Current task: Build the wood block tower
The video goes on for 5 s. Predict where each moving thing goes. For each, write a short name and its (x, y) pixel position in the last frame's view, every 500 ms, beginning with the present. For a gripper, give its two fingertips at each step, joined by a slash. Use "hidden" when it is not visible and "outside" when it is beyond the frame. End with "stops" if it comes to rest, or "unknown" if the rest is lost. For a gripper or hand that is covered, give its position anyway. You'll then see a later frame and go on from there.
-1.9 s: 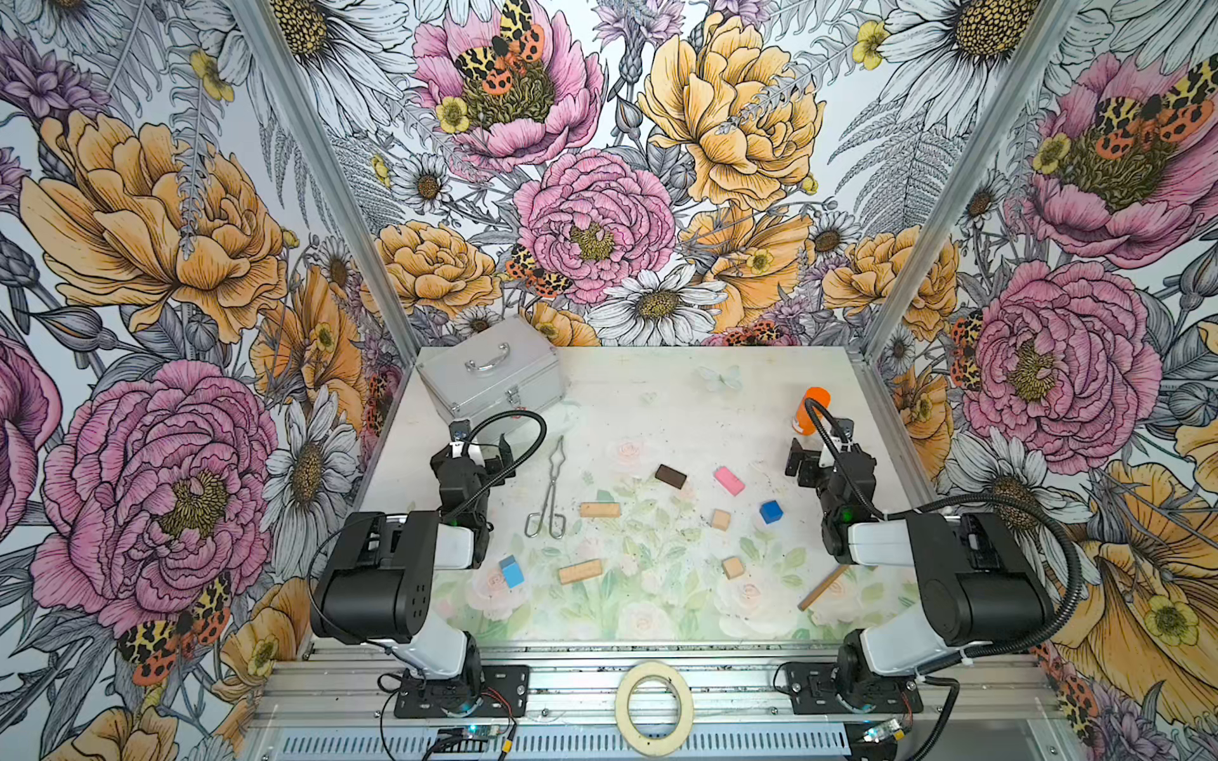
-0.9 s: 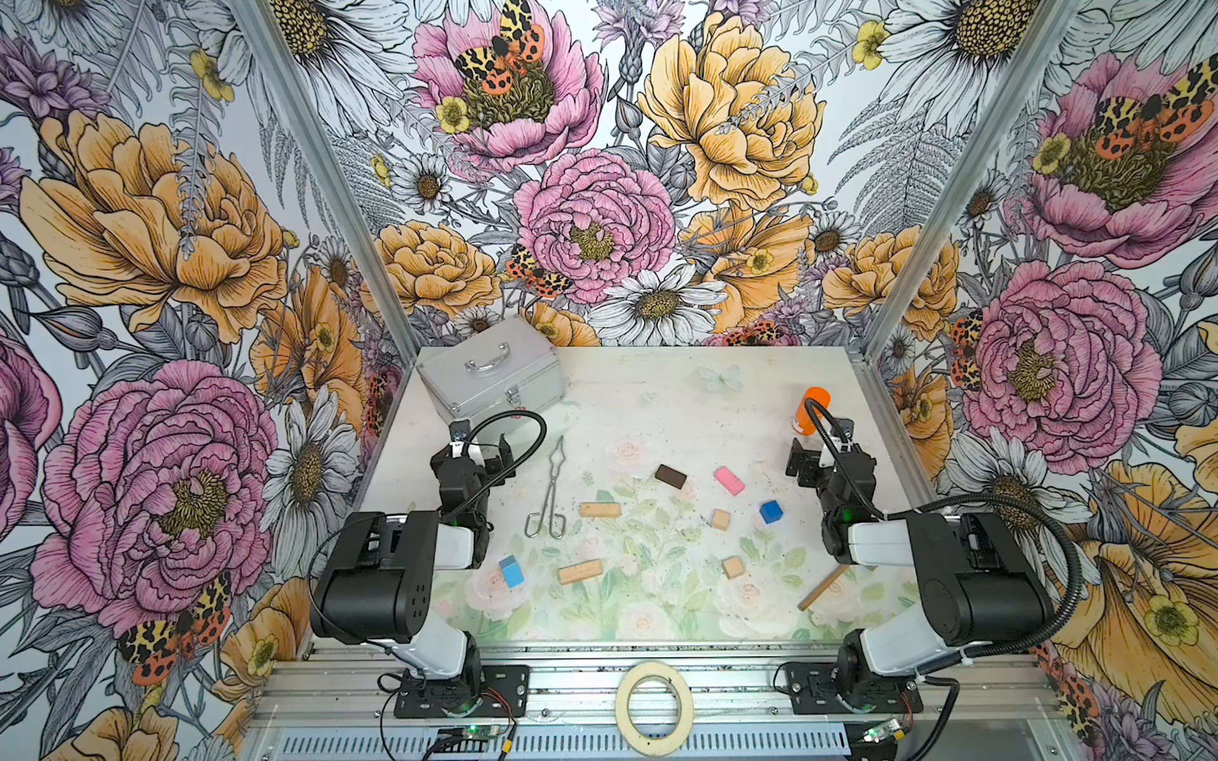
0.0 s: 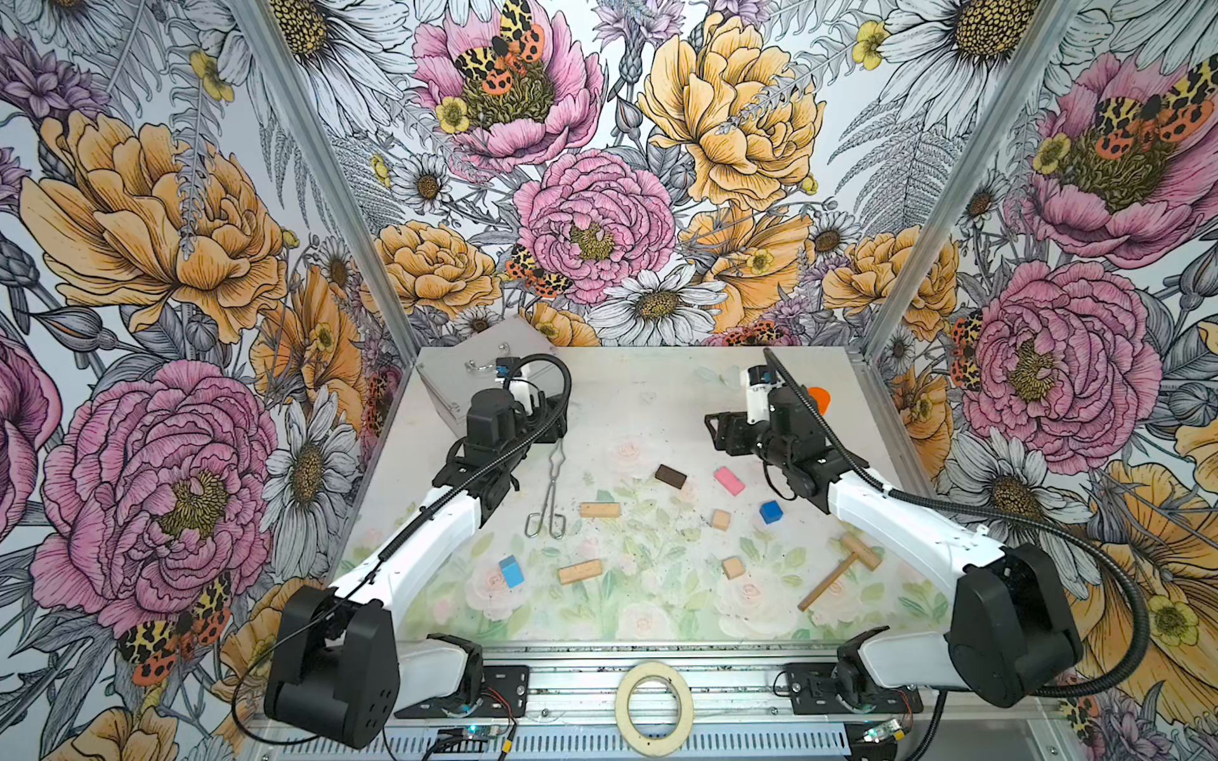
long natural wood block: (599, 510) (599, 510) (599, 510) (599, 510) (599, 510) (600, 510) (602, 510) (603, 510) (616, 508) (630, 505) (638, 504)
robot's left gripper: (534, 398)/(566, 397) (569, 450)/(593, 448) (568, 477)/(588, 474) (572, 498)/(591, 495) (573, 505)/(588, 502) (577, 508)/(588, 506) (583, 508)/(590, 507) (587, 505)/(592, 504) (602, 501)/(606, 501) (621, 505)/(625, 505) (625, 505)/(630, 504)
robot's right gripper: (708, 418)/(739, 416) (641, 464)/(663, 466) (621, 477)/(636, 480) (612, 484)/(625, 487) (613, 495)/(624, 498) (612, 502)/(621, 505) (613, 507)/(621, 510) (616, 510)/(622, 512) (631, 507)/(636, 509) (652, 502)/(658, 504) (655, 500)/(661, 502)

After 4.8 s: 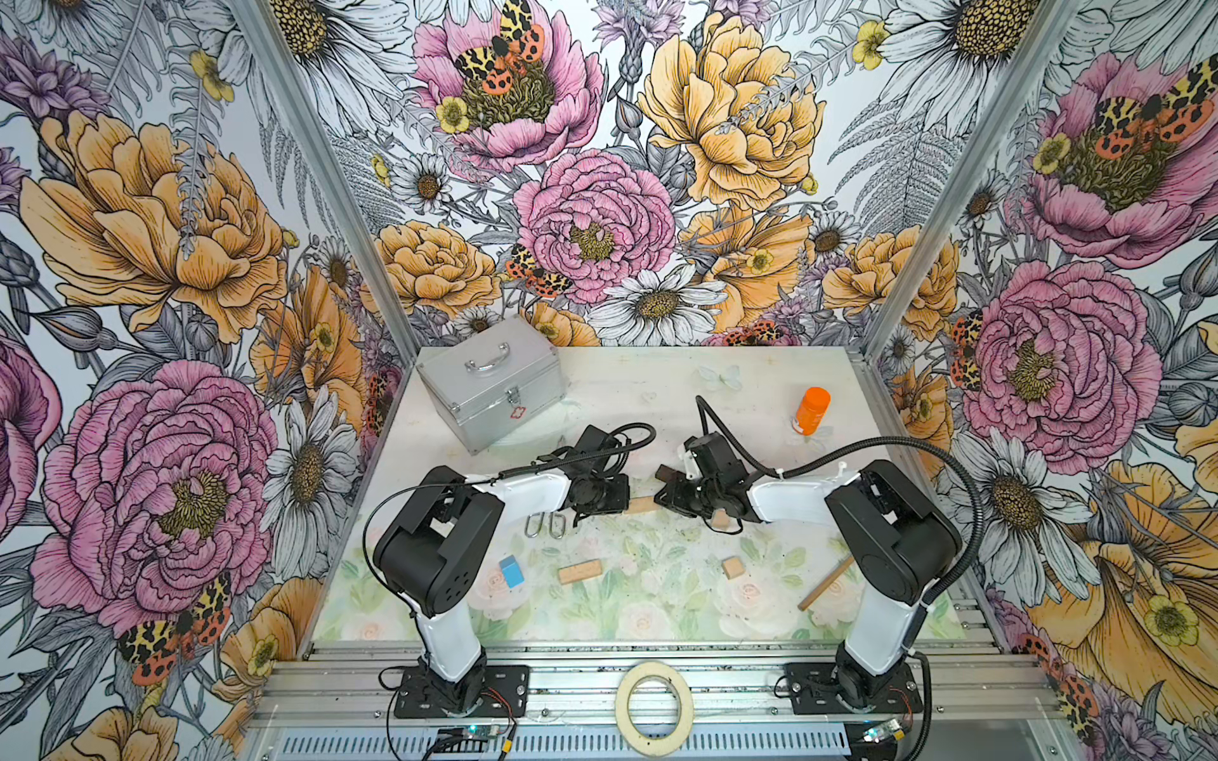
robot's left gripper: (625, 505)/(629, 504) (625, 505)/(631, 504) (625, 505)/(632, 504) (625, 508)/(635, 507) (620, 513)/(630, 512) (587, 494)/(601, 492) (549, 546)/(561, 541) (539, 577)/(552, 571) (543, 575)/(556, 571) (552, 566)/(564, 561) (553, 572)/(566, 566)
robot's right gripper: (655, 500)/(661, 502) (655, 500)/(661, 503) (656, 502)/(662, 505) (655, 504)/(663, 507) (657, 505)/(670, 509) (647, 497)/(663, 499) (612, 545)/(627, 543) (598, 550)/(613, 547) (596, 552)/(611, 549) stops

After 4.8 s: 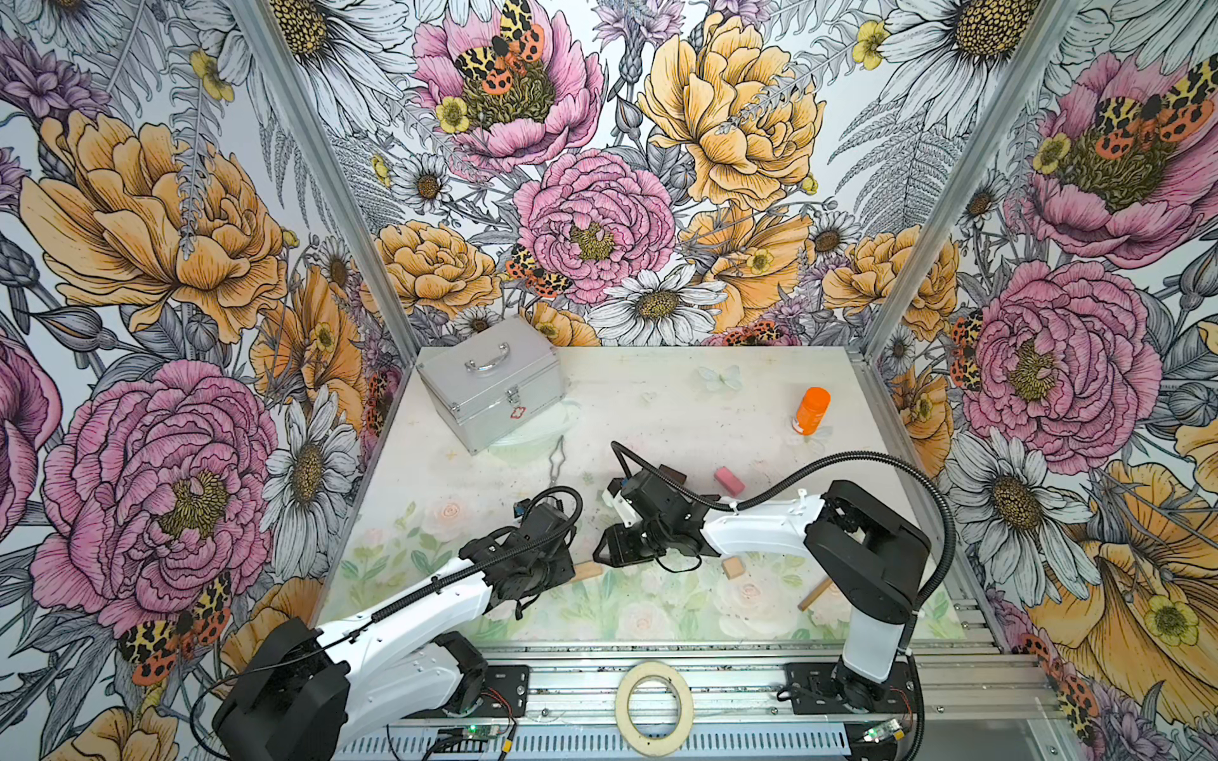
long natural wood block: (582, 571) (585, 570) (586, 569) (589, 567) (603, 560) (625, 554) (640, 545) stops
robot's left gripper: (553, 570)/(565, 565) (556, 574)/(569, 569) (562, 572)/(573, 567) (566, 569)/(573, 566) (579, 558)/(585, 556) (604, 541)/(610, 540) (622, 528)/(628, 527) (633, 529)/(638, 528) (640, 539)/(646, 539) (623, 491)/(629, 490) (585, 459)/(592, 458)
robot's right gripper: (594, 558)/(610, 556) (593, 563)/(608, 560) (594, 567)/(606, 566) (599, 567)/(606, 566) (611, 561)/(618, 561) (634, 554)/(641, 554) (650, 547)/(656, 547) (660, 529)/(666, 530) (654, 518)/(660, 519) (671, 523)/(671, 523) (662, 565)/(662, 565)

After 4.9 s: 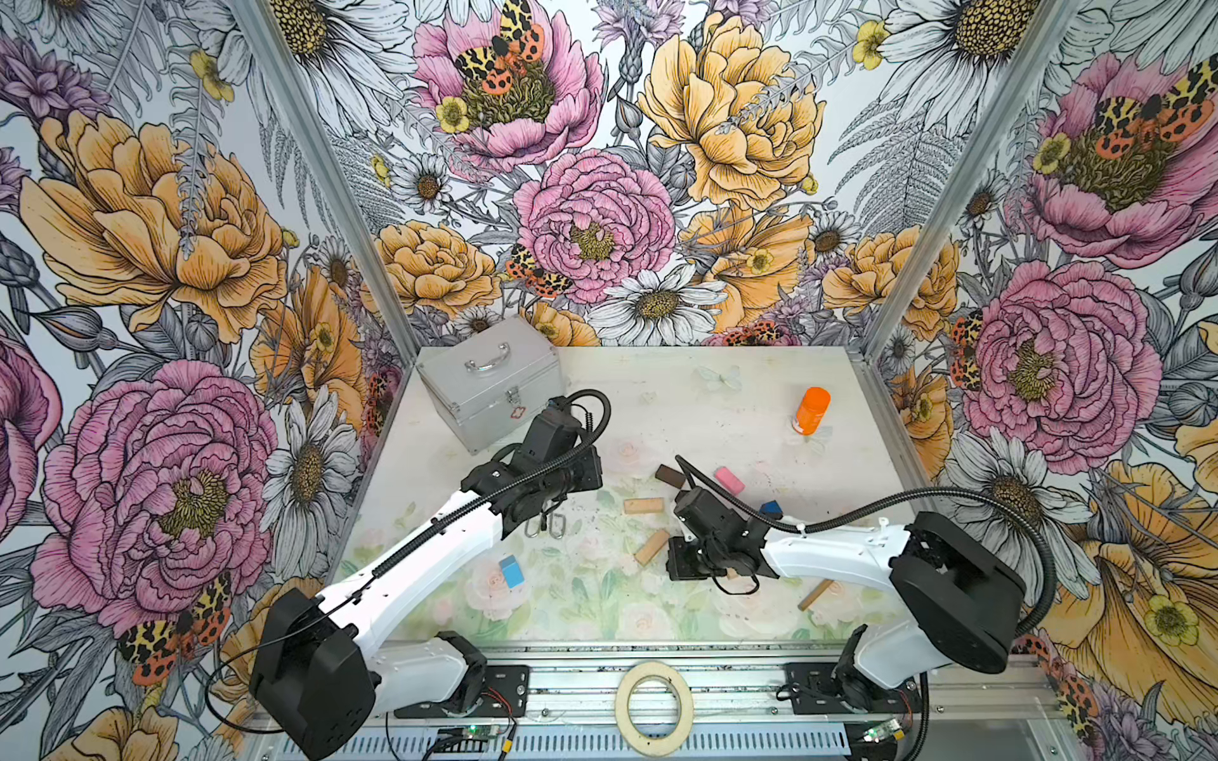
long natural wood block: (651, 548) (647, 542) (643, 537) (643, 531) (642, 529) stops
robot's left gripper: (592, 462)/(599, 461) (581, 459)/(588, 458) (583, 463)/(589, 462) (583, 473)/(590, 472) (589, 500)/(594, 499) (600, 541)/(601, 541) (618, 544)/(618, 544) (630, 536)/(630, 536) (620, 527)/(620, 527) (607, 511)/(607, 511) (604, 510)/(604, 510)
robot's right gripper: (669, 567)/(670, 567) (645, 556)/(645, 556) (640, 551)/(640, 551) (644, 543)/(644, 543) (642, 539)/(642, 539) (669, 506)/(669, 506) (679, 512)/(679, 512) (678, 519)/(679, 519) (671, 533)/(671, 533) (657, 533)/(658, 533) (645, 532)/(646, 533)

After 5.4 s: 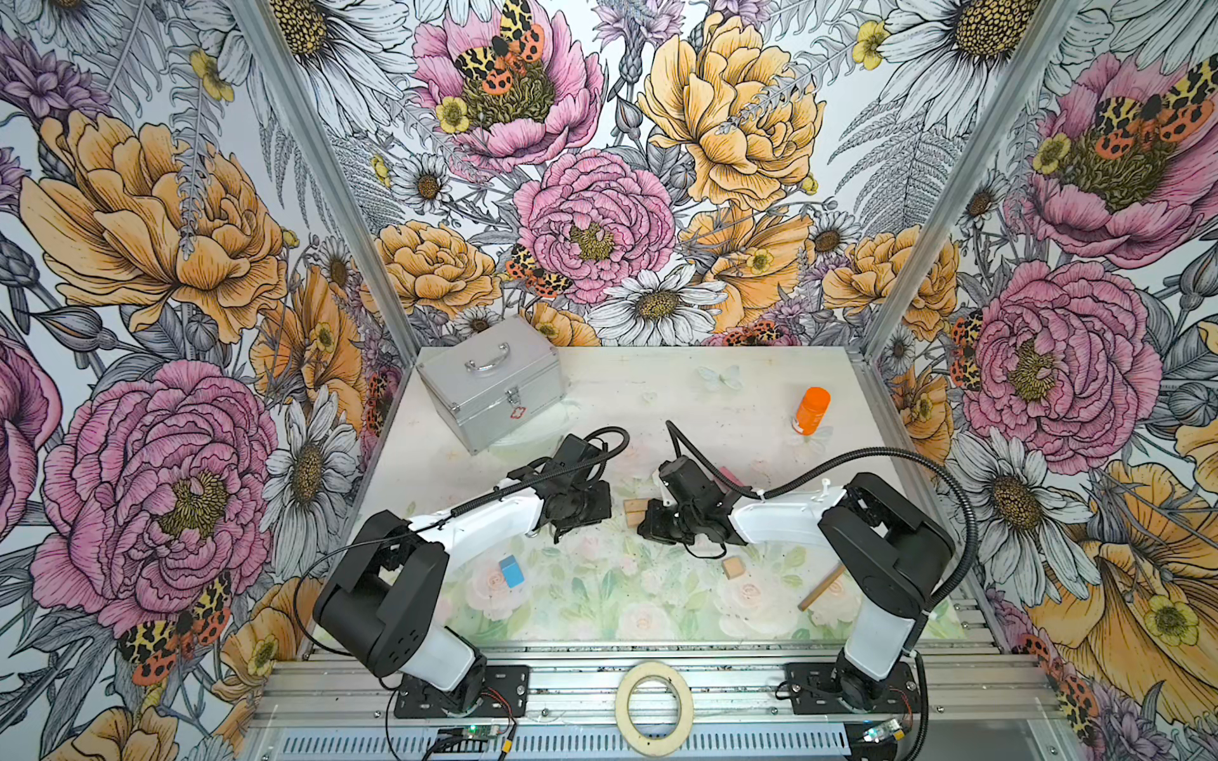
robot's left gripper: (603, 511)/(604, 511) (603, 511)/(603, 511) (604, 505)/(604, 505) (610, 499)/(611, 499) (621, 501)/(622, 501) (624, 503)/(624, 503) (612, 491)/(612, 491) (596, 473)/(596, 473) (549, 455)/(553, 454) (519, 447)/(536, 441) (515, 444)/(531, 438)
robot's right gripper: (639, 531)/(639, 531) (638, 531)/(638, 531) (669, 487)/(670, 487) (689, 496)/(689, 496) (692, 498)/(693, 498) (695, 503)/(696, 503) (709, 495)/(709, 495) (714, 497)/(716, 497) (720, 493)/(734, 496) (716, 470)/(739, 473) (722, 472)/(746, 473)

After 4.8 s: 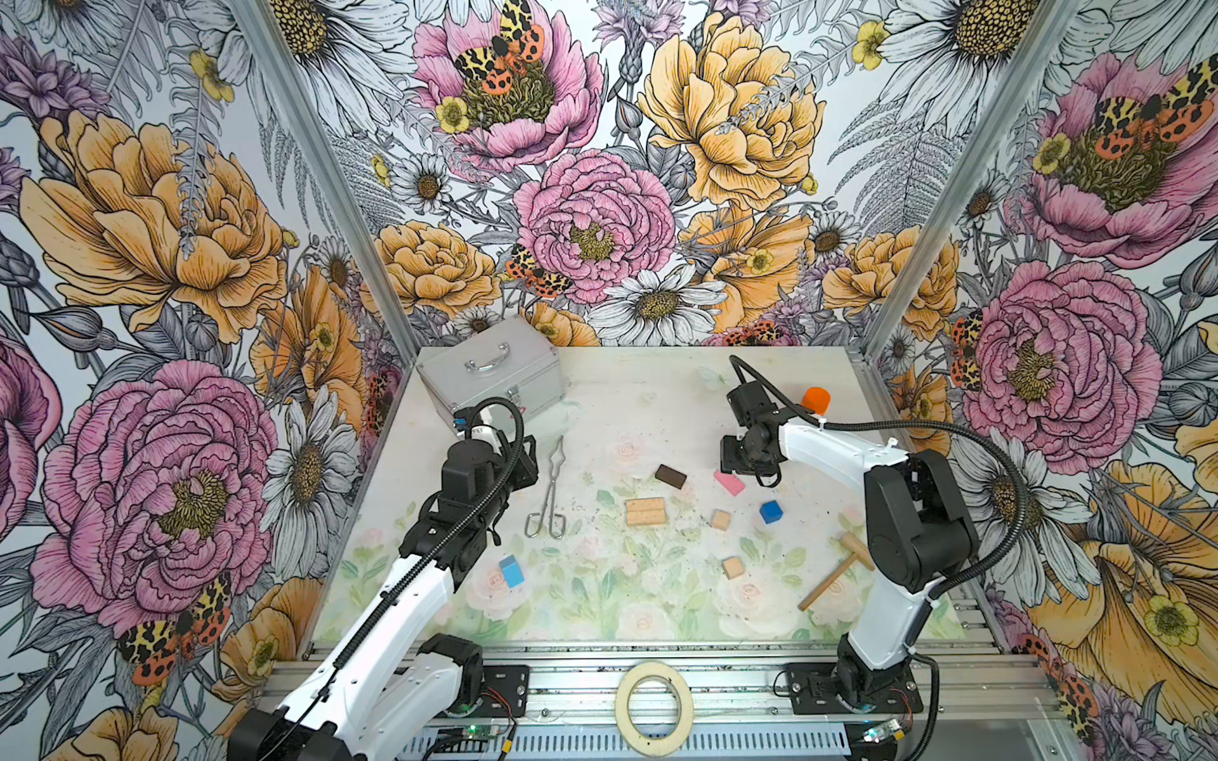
pink block: (729, 479) (729, 479) (729, 481) (715, 482) (678, 514) (678, 519) hidden hidden hidden (653, 565) hidden
robot's right gripper: (723, 466)/(748, 467) (719, 478)/(743, 478) (722, 482)/(734, 482) (708, 475)/(721, 474) (670, 519)/(681, 514) (666, 521)/(678, 514) (650, 556)/(659, 545) (648, 571)/(656, 559) (643, 574)/(654, 557) (628, 548)/(650, 539) (624, 570)/(657, 576)

